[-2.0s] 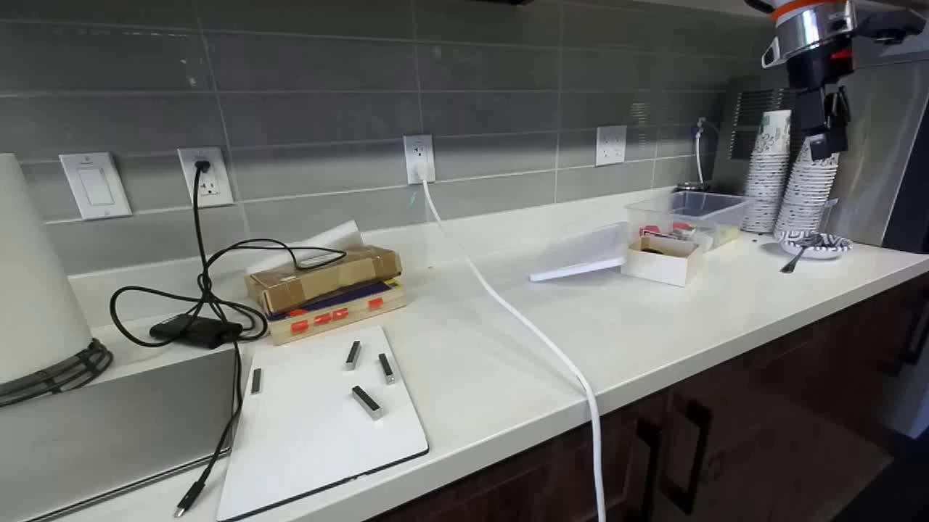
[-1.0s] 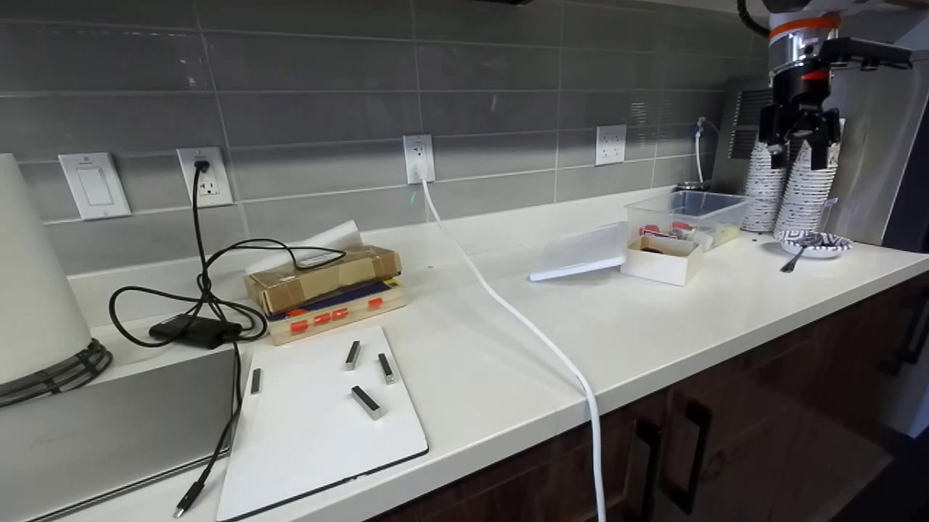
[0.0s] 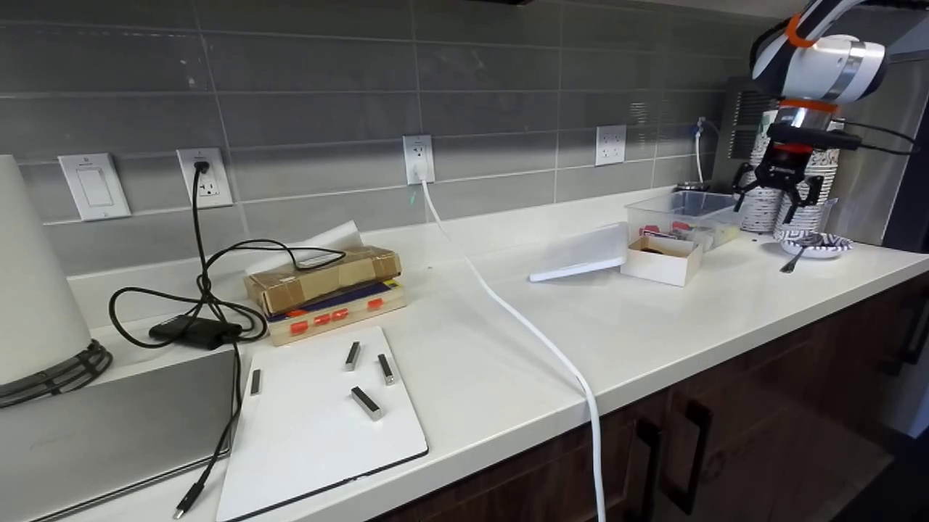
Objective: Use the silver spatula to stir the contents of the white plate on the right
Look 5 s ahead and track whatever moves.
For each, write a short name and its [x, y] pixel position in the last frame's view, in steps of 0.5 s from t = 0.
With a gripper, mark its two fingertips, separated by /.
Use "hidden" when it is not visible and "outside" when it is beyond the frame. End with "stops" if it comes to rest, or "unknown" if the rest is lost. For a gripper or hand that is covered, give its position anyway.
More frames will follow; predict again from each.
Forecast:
silver spatula: [800, 252] [800, 252] [800, 252] [800, 252] [800, 252] [797, 254] [793, 254] [798, 241] [802, 219] [804, 192] [804, 204]
gripper: [783, 223]/[737, 213] [783, 239]/[740, 227] [792, 262]/[752, 250] [801, 265]/[760, 255] [808, 269]/[766, 259] [794, 268]/[770, 262] [786, 266]/[781, 264] [791, 260]/[785, 258] [804, 224]/[799, 223] [797, 201]/[791, 199] [796, 207]/[790, 204]

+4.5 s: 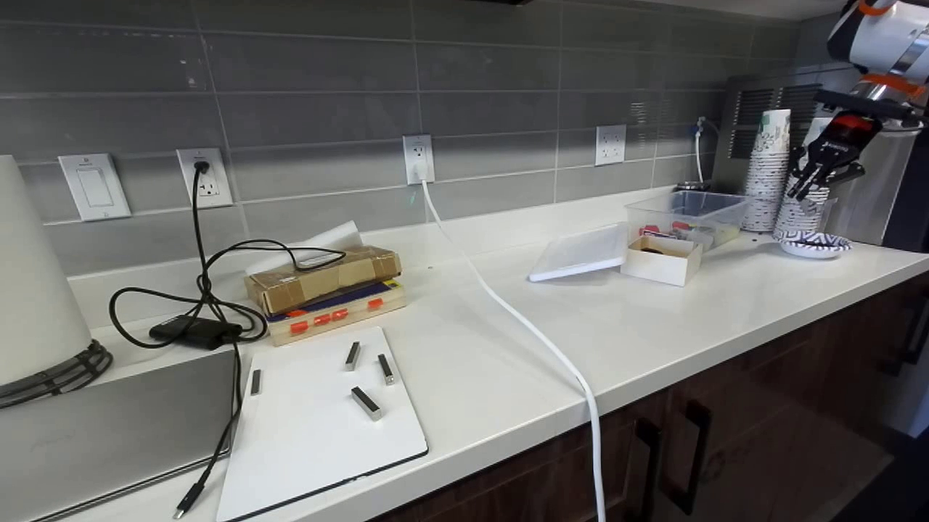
silver spatula: [804, 190] [804, 205] [803, 220] [804, 232] [808, 232] [809, 232] [803, 231] stops
gripper: [796, 200]/[791, 198] [796, 208]/[790, 206] [795, 221]/[790, 219] [795, 222]/[790, 219] [798, 221]/[792, 219] [799, 221]/[793, 220] [789, 222]/[783, 221] [795, 225]/[790, 224] [797, 231]/[791, 230] [790, 228]/[784, 227] [788, 222]/[782, 220]

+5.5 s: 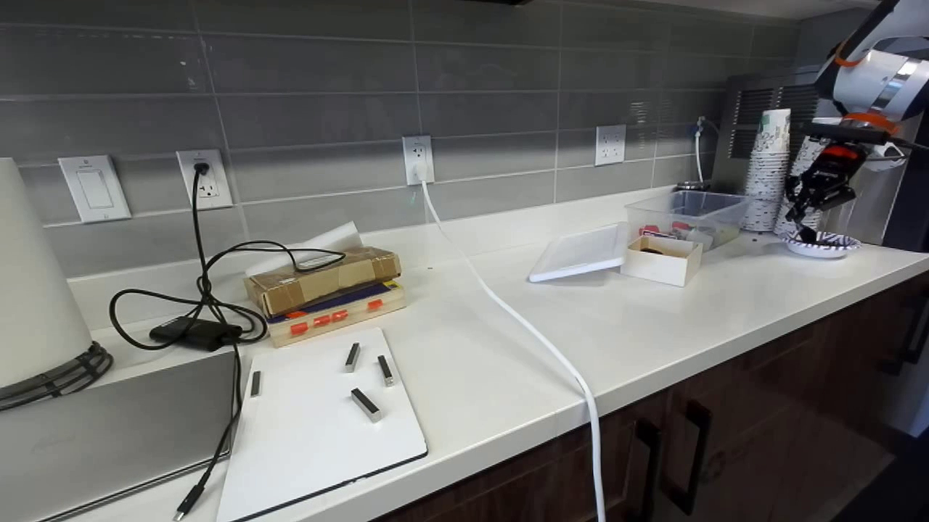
gripper: [795, 222]/[789, 220] [804, 225]/[798, 223] [805, 223]/[799, 221] [794, 220]/[789, 218] [794, 221]/[788, 220] [803, 226]/[798, 224] [803, 226]/[797, 224] [793, 222]/[787, 220] [790, 222]/[785, 220] [791, 225]/[786, 224] [779, 238]/[774, 237]

